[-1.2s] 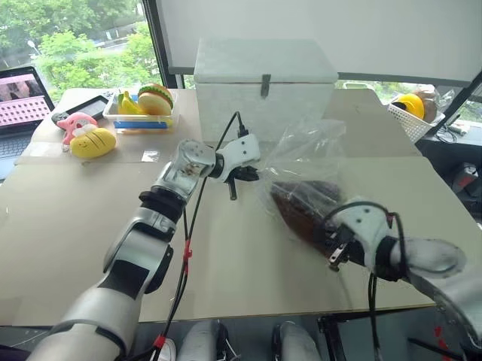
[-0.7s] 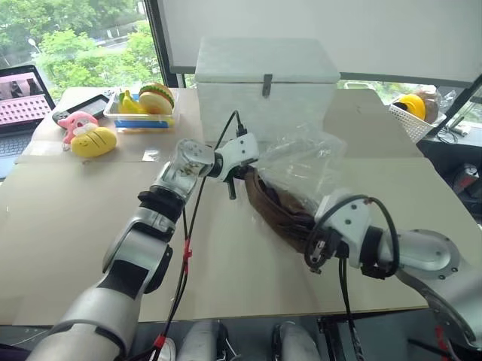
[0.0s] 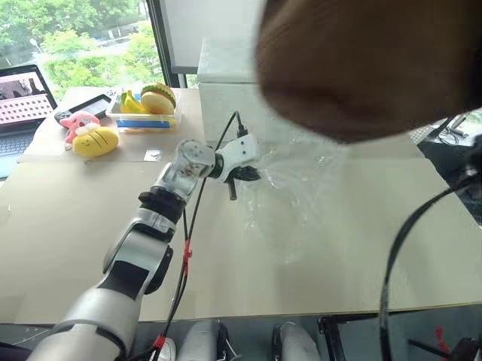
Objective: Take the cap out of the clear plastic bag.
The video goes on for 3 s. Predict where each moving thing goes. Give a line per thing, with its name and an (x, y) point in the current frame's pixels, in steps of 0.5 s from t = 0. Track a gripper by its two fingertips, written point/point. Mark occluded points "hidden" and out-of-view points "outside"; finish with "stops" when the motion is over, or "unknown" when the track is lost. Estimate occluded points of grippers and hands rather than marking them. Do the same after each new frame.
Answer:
brown cap: (377, 56) (353, 177) (346, 201) (339, 207) stops
clear plastic bag: (291, 190) (273, 192) (249, 188) (248, 194) (261, 199) stops
left gripper: (259, 174)/(261, 178) (237, 165)/(237, 168) (215, 175)/(215, 180) (212, 175)/(217, 207) (204, 187)/(213, 212) (144, 164)/(166, 163) (109, 180)/(139, 182)
right gripper: outside (363, 193)/(368, 188) (347, 229)/(352, 226) (349, 227)/(354, 223) (329, 231)/(364, 213) (402, 190)/(440, 192) (395, 211)/(436, 213)

